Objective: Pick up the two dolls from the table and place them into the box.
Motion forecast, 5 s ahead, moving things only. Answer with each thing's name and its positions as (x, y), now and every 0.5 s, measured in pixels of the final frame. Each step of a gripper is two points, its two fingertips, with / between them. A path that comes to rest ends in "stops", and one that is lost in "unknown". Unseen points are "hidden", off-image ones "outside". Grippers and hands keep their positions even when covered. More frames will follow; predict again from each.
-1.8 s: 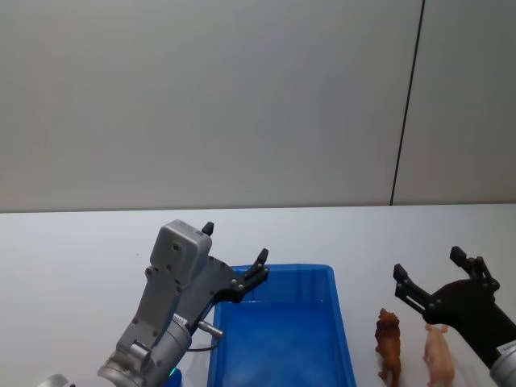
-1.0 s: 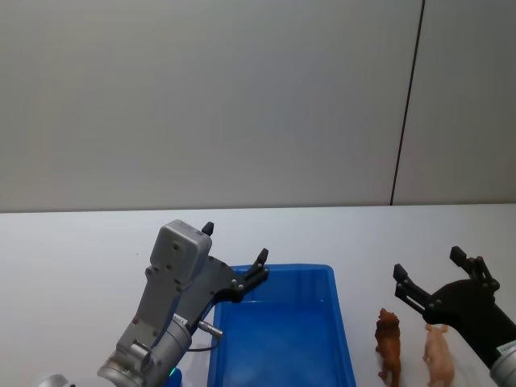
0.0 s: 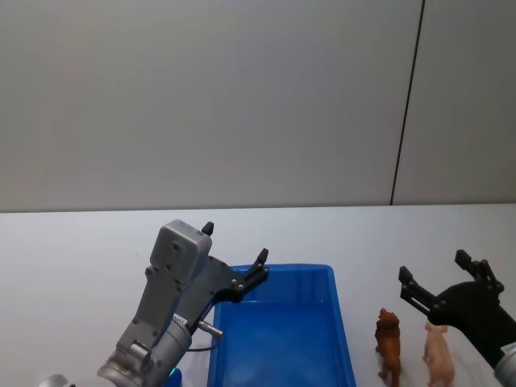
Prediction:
pink toy pig: (439, 357) (439, 357) (439, 357) (439, 357) (437, 352) (434, 341) (431, 329) (410, 327) (362, 342) (314, 356) (304, 359)
robot's right gripper: (404, 274)/(457, 257) (425, 294)/(478, 281) (431, 327)/(484, 314) (418, 346)/(469, 332) (415, 366)/(461, 355) (428, 371)/(453, 365) (432, 356)/(452, 351) (402, 328)/(422, 320) (339, 307)/(357, 298) (288, 304)/(314, 287) (287, 304)/(332, 277)

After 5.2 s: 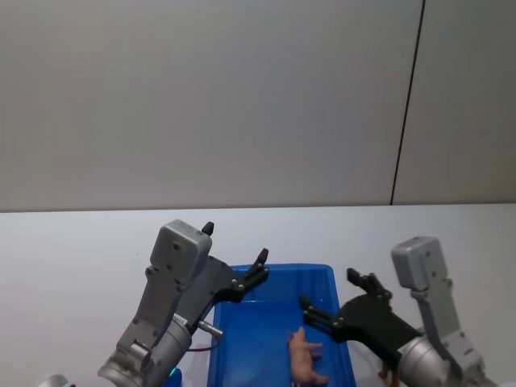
pink toy pig: (305, 359) (305, 359) (305, 359) (305, 359) (305, 359) (305, 359) (305, 359) (304, 359) (302, 361) (300, 362) (293, 368)
brown toy lion: (389, 346) (389, 346) (389, 346) (389, 346) (390, 345) (396, 339) (397, 318) (376, 302) (339, 309) (303, 317) (302, 331)
robot's right gripper: (302, 301)/(348, 276) (347, 302)/(396, 281) (373, 327)/(423, 309) (373, 352)/(424, 335) (371, 360)/(410, 348) (389, 355)/(406, 350) (394, 336)/(411, 332) (369, 303)/(385, 296) (328, 289)/(344, 281) (297, 288)/(318, 277) (296, 289)/(338, 269)

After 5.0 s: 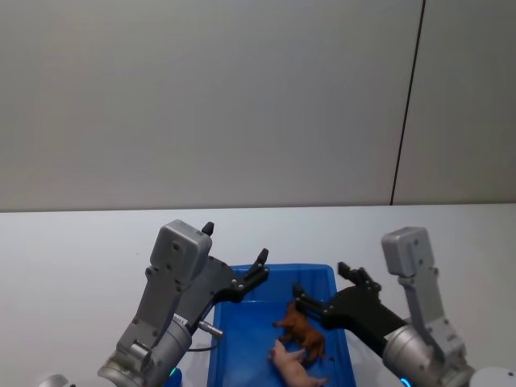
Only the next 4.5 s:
small blue toy: (164, 375) (164, 375) (164, 375) (164, 375) (164, 375) (163, 375) (163, 374) (165, 368) (177, 335) (190, 303)
robot's left gripper: (209, 225)/(261, 250) (209, 225)/(261, 250) (203, 228)/(255, 253) (170, 250)/(222, 271) (144, 285)/(195, 302) (135, 317)/(185, 333) (140, 341)/(184, 357) (151, 355)/(173, 363) (153, 344)/(166, 348) (176, 292)/(186, 296)
robot's right gripper: (296, 289)/(338, 269) (345, 287)/(395, 270) (377, 289)/(429, 275) (386, 290)/(439, 277) (389, 290)/(442, 277) stops

